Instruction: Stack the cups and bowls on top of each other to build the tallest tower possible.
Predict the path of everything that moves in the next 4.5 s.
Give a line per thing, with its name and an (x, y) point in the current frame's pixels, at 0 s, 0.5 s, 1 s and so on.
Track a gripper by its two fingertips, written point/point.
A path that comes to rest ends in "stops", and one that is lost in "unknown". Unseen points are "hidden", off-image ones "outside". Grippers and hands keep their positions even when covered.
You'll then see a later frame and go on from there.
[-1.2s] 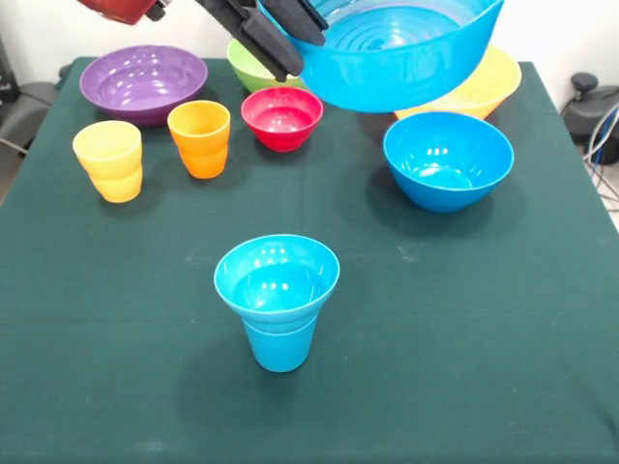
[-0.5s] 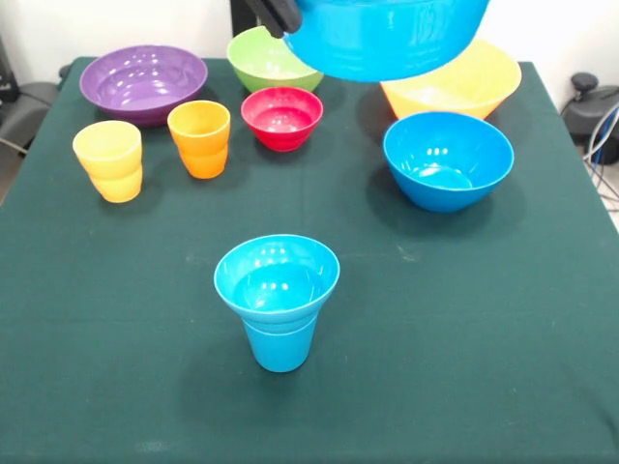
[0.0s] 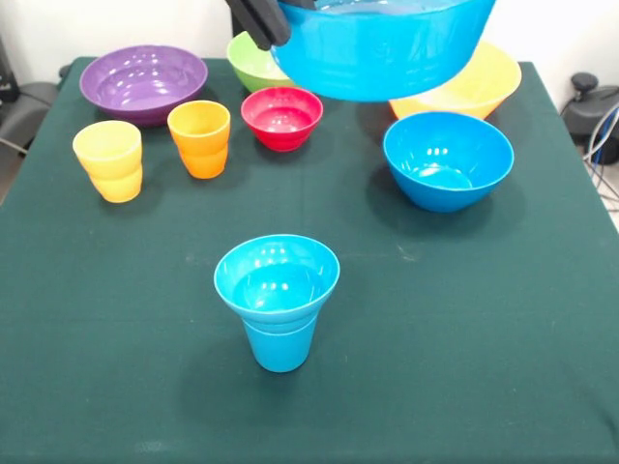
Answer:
large translucent blue bowl: (374, 14) (360, 35) (324, 75) (302, 105) (311, 106) (315, 104) (307, 129) (282, 153) (260, 172) (257, 181)
gripper: (304, 8)/(304, 8) (293, 27)/(293, 27) (244, 86)/(244, 86) (219, 120)/(219, 120) (230, 121)/(230, 121) (232, 120)/(232, 120) (232, 147)/(232, 147) (211, 188)/(211, 188) (185, 206)/(185, 206) (182, 214)/(182, 214)

